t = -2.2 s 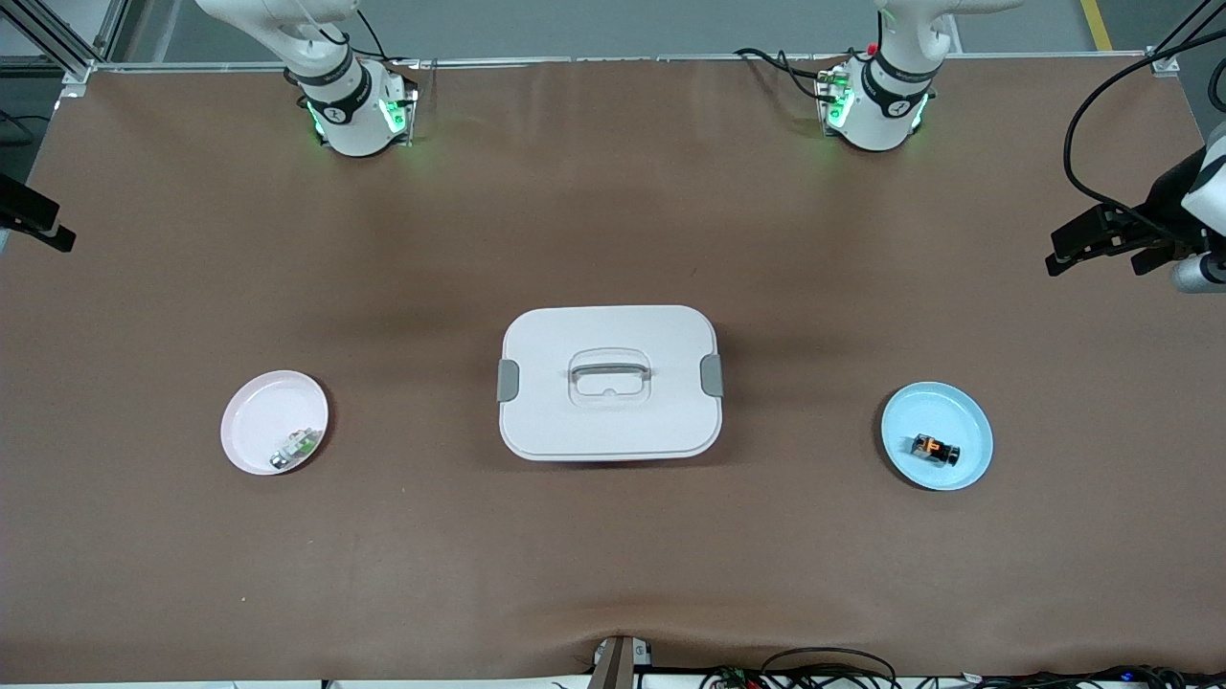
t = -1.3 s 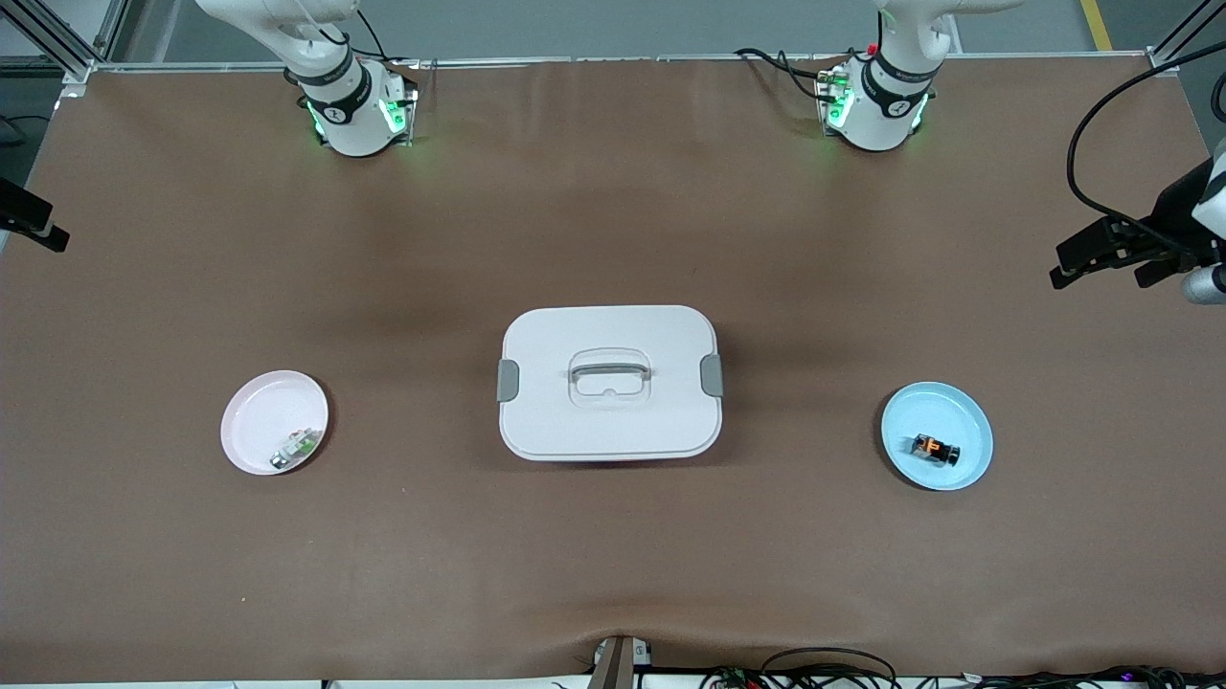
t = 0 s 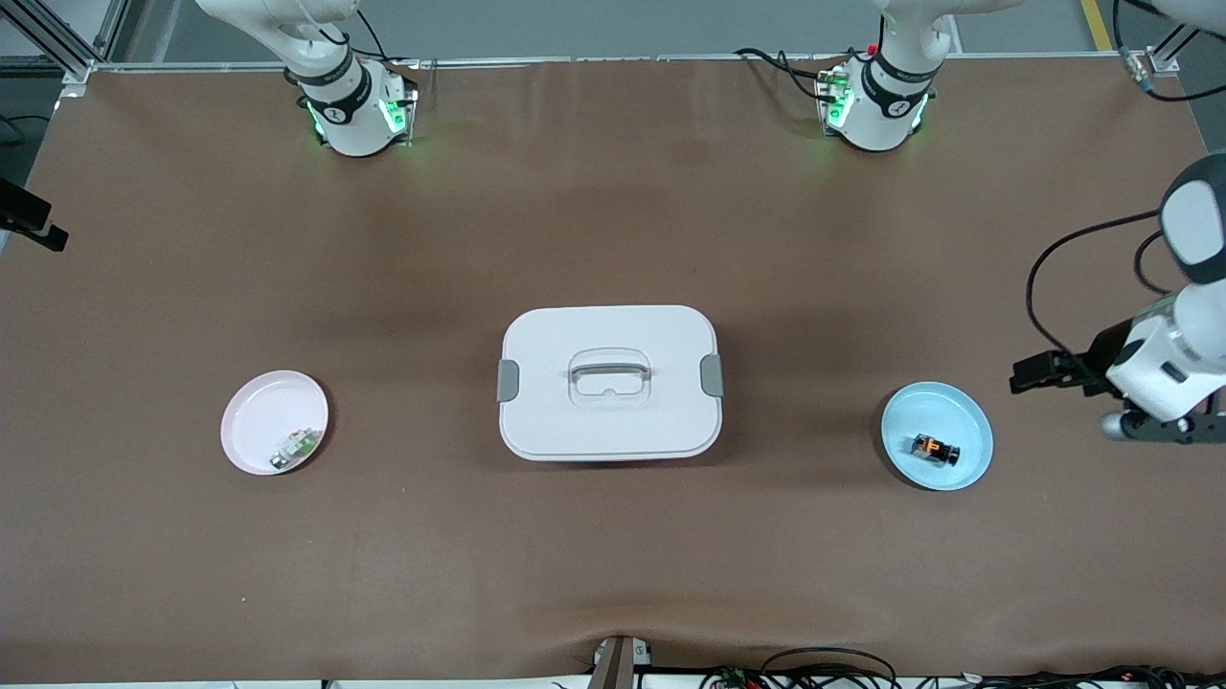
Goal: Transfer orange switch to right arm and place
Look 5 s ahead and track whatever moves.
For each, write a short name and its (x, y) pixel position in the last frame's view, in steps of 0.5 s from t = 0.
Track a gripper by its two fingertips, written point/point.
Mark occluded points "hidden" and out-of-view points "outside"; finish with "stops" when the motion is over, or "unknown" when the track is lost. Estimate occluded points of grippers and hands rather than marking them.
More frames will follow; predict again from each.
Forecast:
robot's left gripper: (1017, 387)/(1084, 389) (992, 424)/(1056, 426) (971, 435)/(1034, 442) (940, 429)/(999, 441) (928, 433)/(984, 452) (916, 431)/(969, 450) (910, 435)/(962, 454) (908, 441)/(960, 459) (908, 446)/(959, 463) stops

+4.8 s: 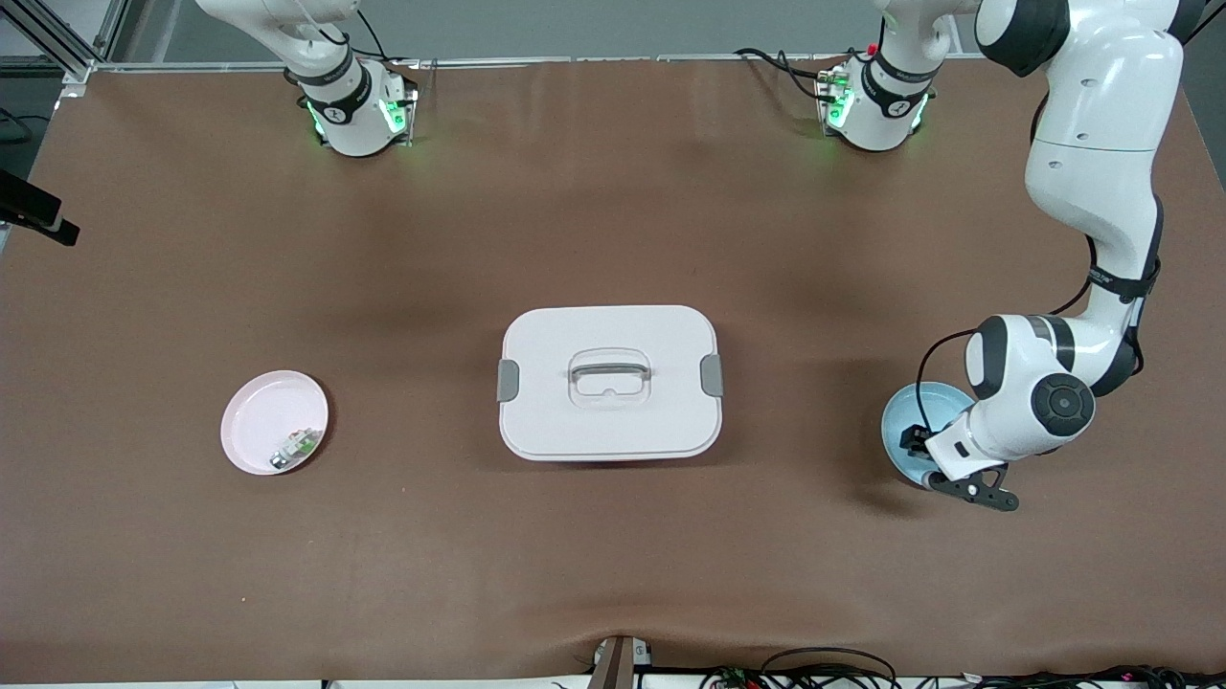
orange and black switch: (933, 450) (938, 452) (944, 454) (945, 455) (921, 449) (897, 442) (856, 427) (773, 392) (690, 357) (603, 318) (531, 289)
robot's left gripper: (912, 452)/(952, 463) (916, 457)/(956, 467) (929, 466)/(972, 466) (939, 468)/(983, 464) (950, 473)/(986, 454) (924, 474)/(945, 439) (841, 444)/(857, 404) (763, 417)/(772, 373) (682, 376)/(686, 328) (563, 316)/(568, 270) (527, 310)/(532, 265)
robot's right gripper: outside/(73, 237) outside/(73, 237) outside/(74, 237) outside/(74, 237) outside/(75, 237) outside/(76, 237) (3, 236)/(86, 237) (3, 236)/(85, 237) (12, 242)/(73, 239) (77, 272)/(123, 261) (157, 282)/(201, 259)

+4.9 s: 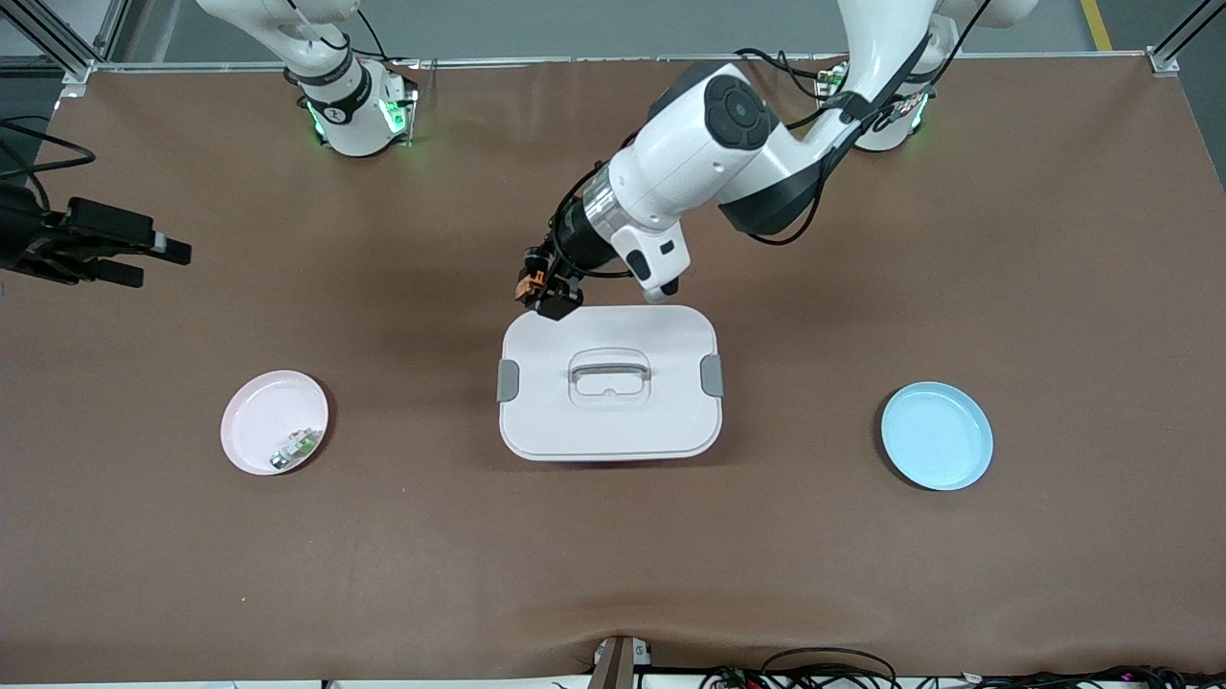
robot's right gripper: (146, 278)/(191, 257) (218, 307)/(245, 290) (270, 299)/(293, 283) (324, 288)/(351, 269) (376, 276)/(402, 256) (421, 270)/(451, 254) (456, 264)/(486, 251) (482, 271)/(514, 261) (500, 270)/(532, 263) (506, 273)/(537, 267) (516, 277)/(548, 272)

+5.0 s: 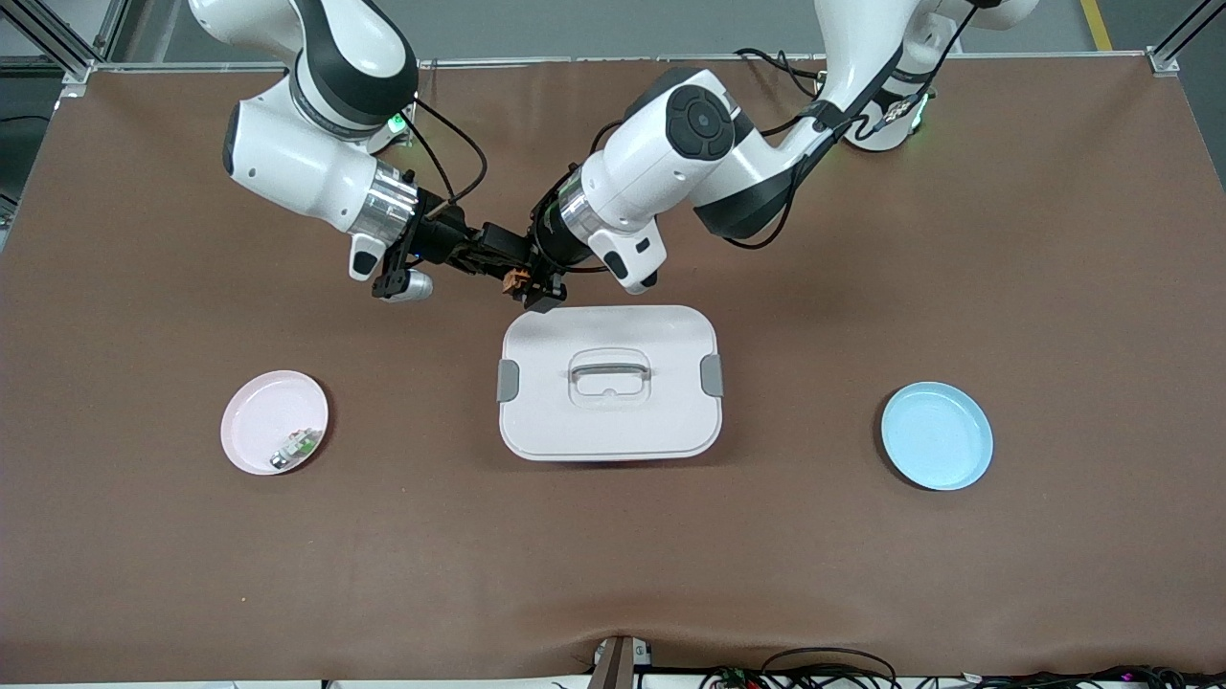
orange and black switch: (517, 279) (517, 279) (517, 279) (517, 279) (517, 279) (519, 279) (519, 279) (519, 281) (516, 283) (481, 285) (408, 296)
robot's left gripper: (518, 298)/(520, 252) (518, 298)/(521, 253) (518, 298)/(521, 253) (519, 299)/(522, 253) (520, 298)/(523, 253) (521, 298)/(523, 253) (522, 297)/(525, 251) (522, 297)/(525, 251) (521, 298)/(525, 237) (534, 281)/(544, 222) (621, 270)/(640, 210)
robot's right gripper: (516, 277)/(549, 271) (517, 275)/(550, 267) (509, 272)/(541, 265) (505, 274)/(536, 266) (513, 274)/(536, 268) (517, 273)/(536, 268) (520, 271)/(538, 267) (520, 271)/(538, 267) (517, 274)/(535, 269) (478, 278)/(501, 270) (401, 293)/(424, 279)

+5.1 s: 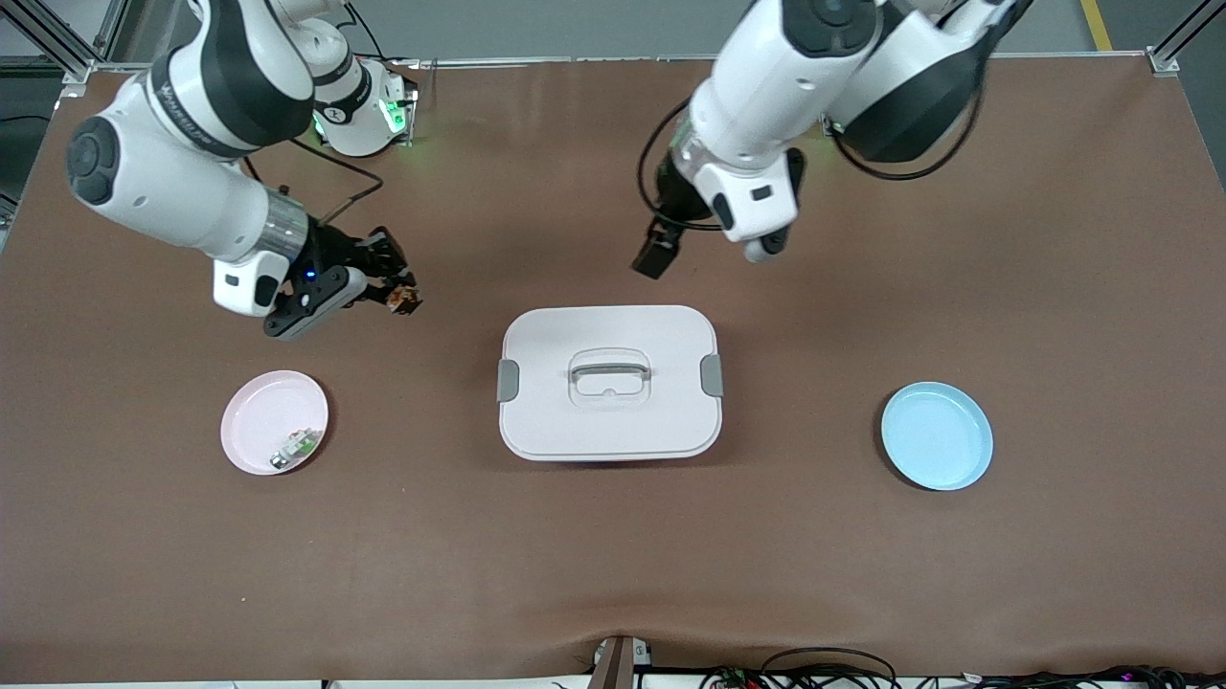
orange and black switch: (400, 297) (353, 321) (306, 344) (277, 366) (271, 380) (265, 388) (273, 394) (275, 399) stops
robot's left gripper: (634, 268)/(655, 208) (777, 260)/(815, 202) (935, 247)/(988, 211) (1017, 246)/(1086, 231) (1035, 271)/(1112, 271) (1043, 279)/(1122, 279) (1002, 278)/(1083, 283) (1015, 282)/(1096, 285) (1008, 282)/(1089, 285) (1011, 287)/(1093, 291) (1032, 292)/(1113, 292)
robot's right gripper: (392, 296)/(415, 281) (313, 323)/(334, 303) (284, 349)/(304, 326) (260, 379)/(277, 355) (253, 395)/(268, 372) (250, 401)/(263, 379) (266, 406)/(276, 384) (265, 417)/(274, 395) stops

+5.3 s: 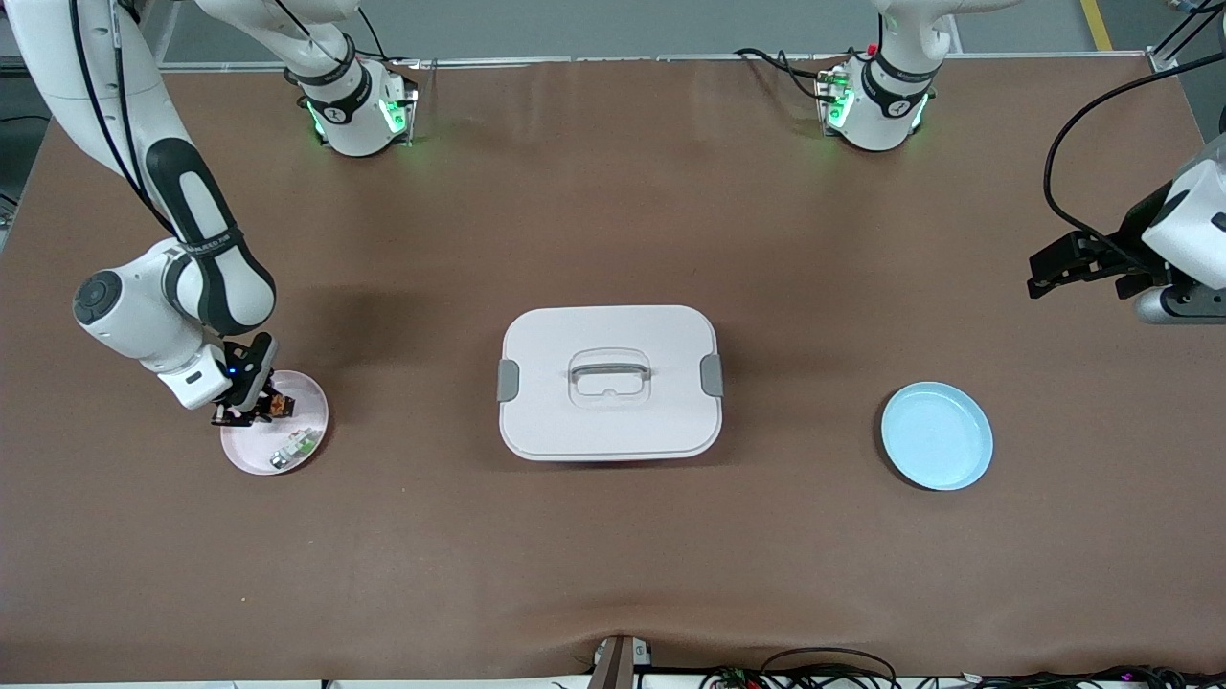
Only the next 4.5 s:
robot's right gripper: (263, 419)/(272, 398) (254, 429)/(273, 384) (242, 427)/(264, 379) (207, 415)/(233, 365) (153, 385)/(189, 334) (112, 359)/(163, 313) (85, 329)/(150, 301) (80, 302)/(150, 295) (76, 284)/(152, 291) (41, 278)/(109, 277)

